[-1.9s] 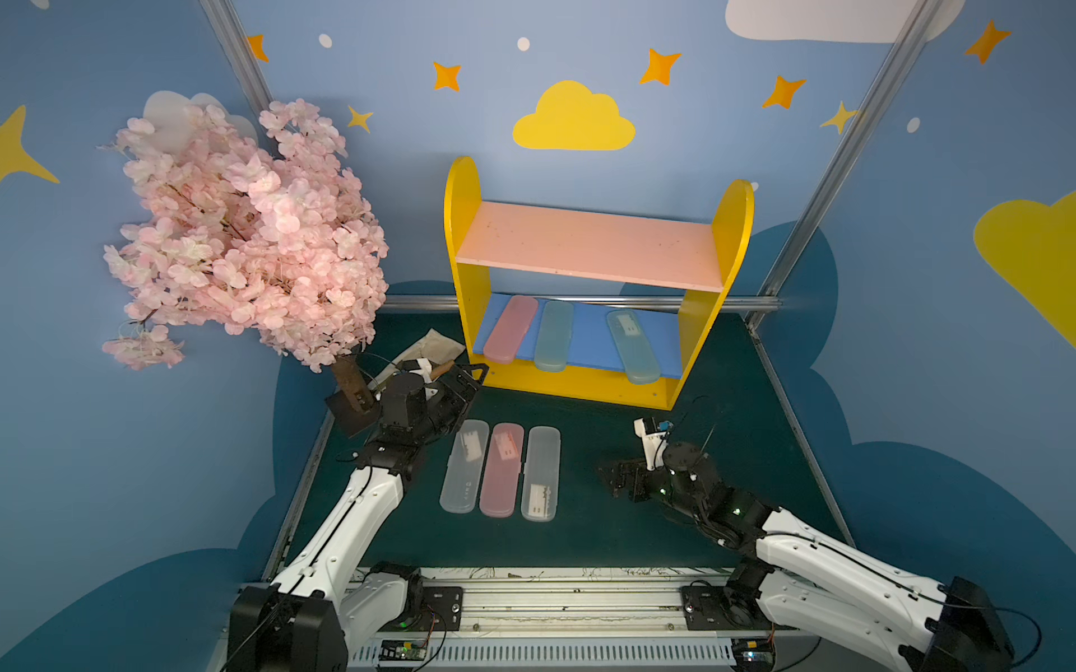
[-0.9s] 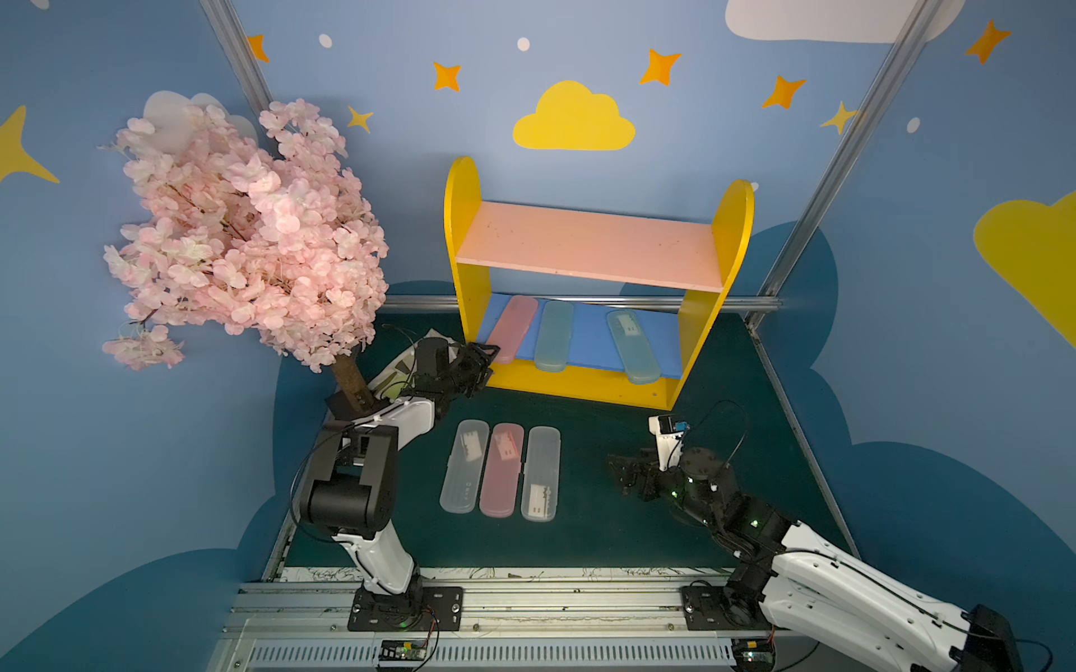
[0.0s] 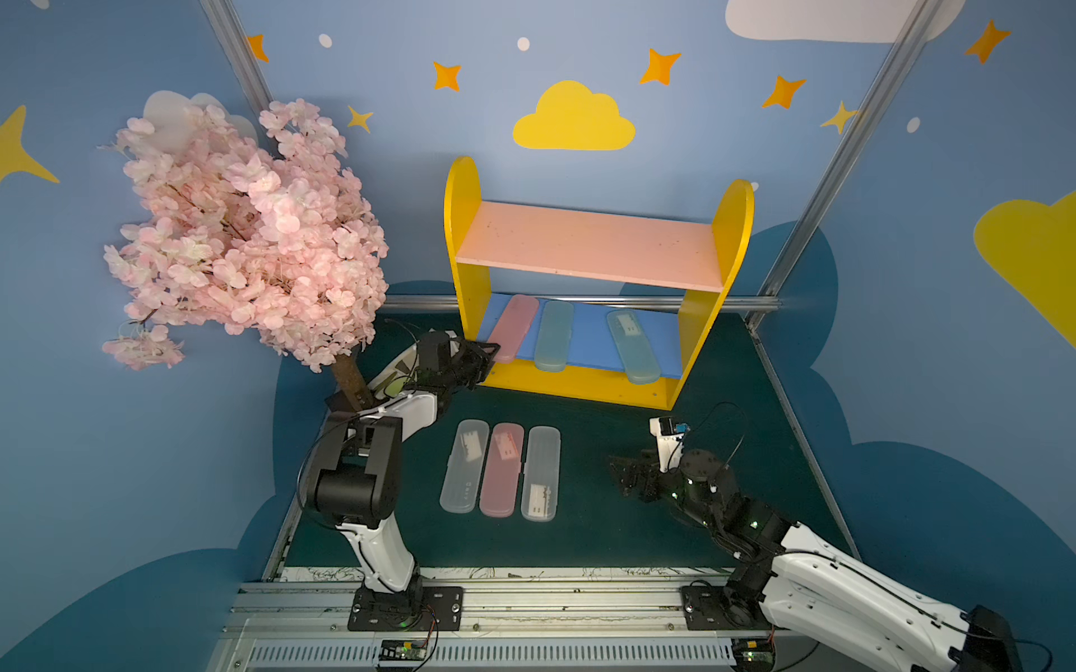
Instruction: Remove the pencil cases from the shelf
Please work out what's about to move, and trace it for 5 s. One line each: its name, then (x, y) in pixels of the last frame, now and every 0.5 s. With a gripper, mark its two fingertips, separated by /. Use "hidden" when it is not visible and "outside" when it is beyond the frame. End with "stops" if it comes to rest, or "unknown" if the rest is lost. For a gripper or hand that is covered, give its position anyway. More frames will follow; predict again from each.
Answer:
pink pencil case: (509, 328) (513, 326) (528, 340) (541, 363) (549, 373) (558, 378) (564, 375) (570, 387) (588, 431) (594, 470) (583, 474)
left gripper: (499, 346)/(493, 363) (501, 341)/(496, 354) (511, 363)/(506, 375) (519, 391)/(514, 403) (524, 404)/(519, 416) (531, 412)/(526, 423) (535, 412)/(530, 423) (534, 408)/(527, 425) (523, 417)/(515, 445) (515, 425)/(506, 461) (512, 427)/(504, 463)
right gripper: (609, 462)/(619, 491) (610, 460)/(620, 489) (599, 445)/(617, 478) (580, 415)/(603, 447) (570, 394)/(588, 420) (565, 381)/(577, 402) (563, 376)/(574, 392) (569, 387)/(577, 401) (585, 431)/(594, 444) (591, 468)/(599, 478) (580, 471)/(588, 479)

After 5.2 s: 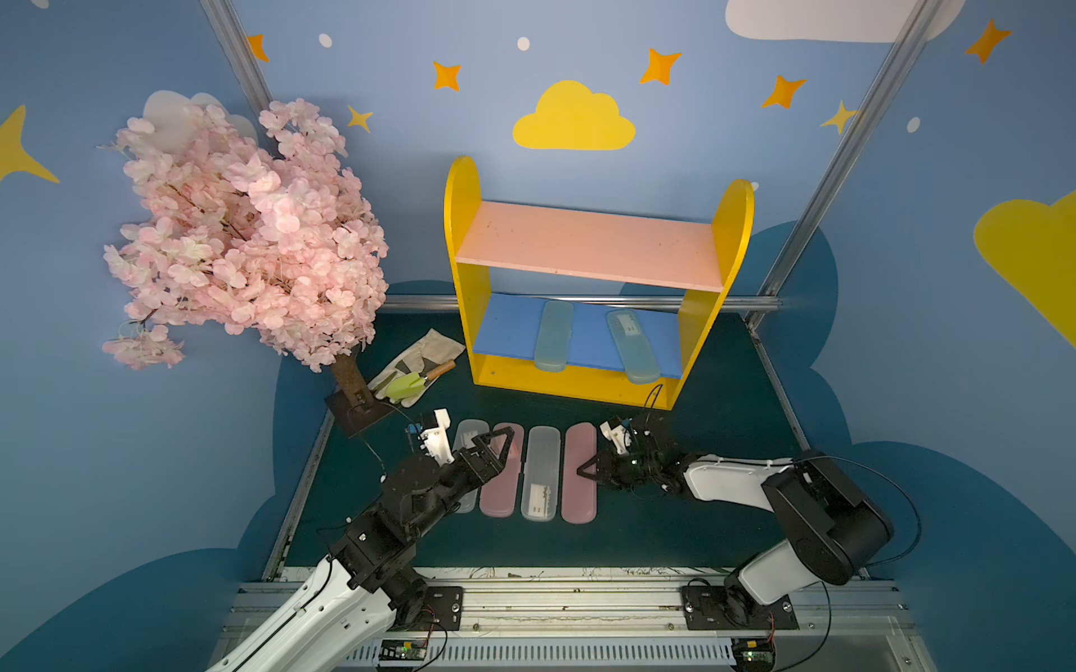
plain blue pencil case: (553, 334) (553, 334) (553, 334) (553, 334) (553, 334) (553, 334) (553, 334) (553, 334) (557, 331) (560, 337) (588, 361)
left gripper: (511, 428)/(503, 464) (511, 428)/(503, 464) (513, 429)/(505, 464) (511, 424)/(514, 457) (523, 402)/(526, 429) (545, 369)/(537, 391) (552, 360)/(542, 379) (554, 355)/(544, 374) (557, 351)/(550, 363) (557, 359)/(551, 370) (575, 390)/(570, 402)
right gripper: (577, 469)/(585, 477) (573, 469)/(582, 477) (575, 469)/(585, 479) (586, 467)/(599, 481) (608, 463)/(621, 485) (635, 459)/(649, 490) (641, 459)/(655, 491) (642, 460)/(656, 492) (642, 460)/(656, 492) (639, 455)/(655, 488) (624, 425)/(647, 460)

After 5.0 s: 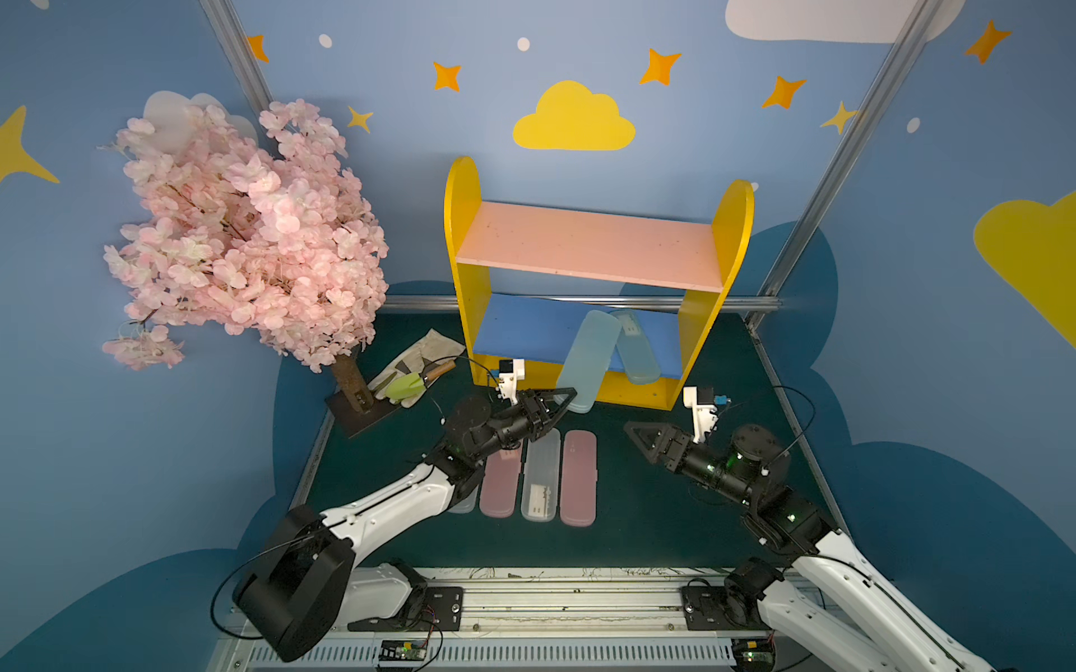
plain blue pencil case: (588, 361) (592, 378) (594, 379) (594, 376) (610, 415) (626, 459) (625, 477) stops
left gripper: (575, 390)/(570, 402) (575, 415)/(568, 427) (577, 418)/(570, 428) (577, 415)/(570, 427) (562, 418)/(551, 442) (545, 425)/(534, 458) (546, 432)/(534, 466) (545, 433)/(533, 467) (545, 433)/(533, 467) (547, 431)/(535, 466) (560, 425)/(548, 457)
right gripper: (624, 425)/(647, 460) (619, 400)/(641, 432) (607, 390)/(624, 417) (597, 381)/(610, 400) (612, 418)/(621, 431) (628, 459)/(636, 470) (627, 475)/(635, 483) (619, 469)/(627, 477) (616, 471)/(625, 478) (616, 472)/(625, 480) (621, 470)/(632, 484)

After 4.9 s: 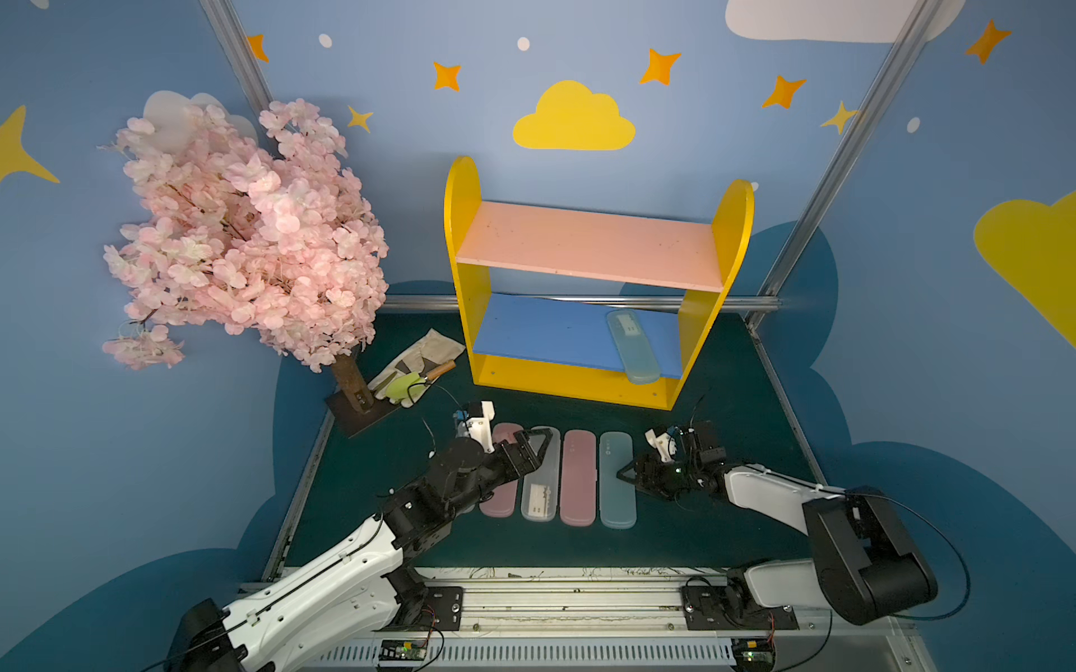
blue pencil case with label: (634, 344) (634, 344) (634, 344) (634, 344) (634, 344) (634, 344) (635, 345) (617, 362) (602, 388) (595, 389) (596, 395)
left gripper: (551, 430)/(540, 464) (592, 403)/(582, 432) (627, 384)/(615, 407) (641, 372)/(632, 393) (646, 369)/(637, 387) (646, 366)/(639, 382) (644, 365)/(637, 379) (620, 386)/(613, 398) (595, 421)/(589, 431) (585, 429)/(580, 438) (584, 434)/(579, 443)
right gripper: (617, 472)/(629, 484) (635, 460)/(644, 484) (659, 462)/(671, 491) (664, 462)/(676, 492) (664, 462)/(676, 492) (664, 462)/(676, 492) (663, 461)/(676, 492) (657, 454)/(673, 486) (640, 430)/(661, 461) (613, 405)/(630, 429) (608, 390)/(622, 411)

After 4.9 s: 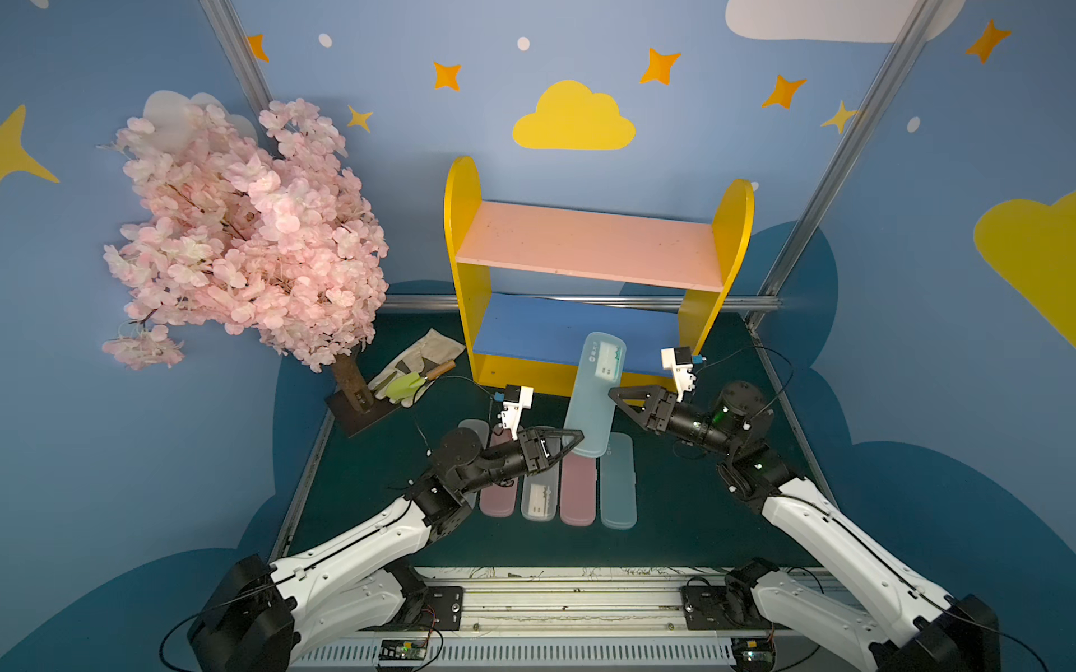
blue pencil case with label: (595, 393) (600, 400) (603, 408) (644, 459) (659, 479) stops
left gripper: (583, 433)/(578, 442) (587, 436)/(582, 447) (591, 429)/(581, 446) (550, 434)/(537, 462) (539, 435)/(527, 467) (535, 435)/(524, 468) (535, 437)/(523, 469) (535, 437)/(523, 469) (526, 438)/(516, 472) (493, 432)/(489, 462) (459, 425)/(461, 452)
right gripper: (609, 391)/(624, 413) (605, 385)/(617, 402) (606, 393)/(616, 406) (645, 444)/(653, 456) (656, 464)/(663, 475) (651, 462)/(659, 470) (649, 460)/(657, 469) (649, 460)/(657, 469) (649, 460)/(667, 475) (667, 448)/(679, 469) (686, 436)/(690, 463)

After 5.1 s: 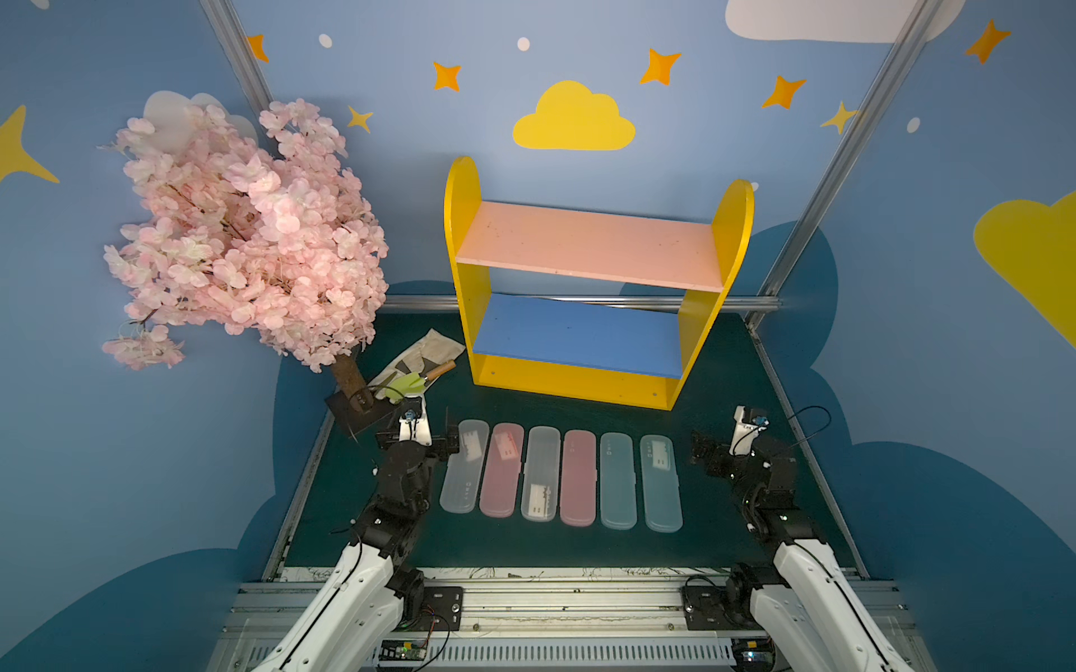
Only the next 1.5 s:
right gripper: (689, 433)/(693, 462) (686, 428)/(689, 455) (683, 423)/(685, 449) (679, 418)/(681, 442)

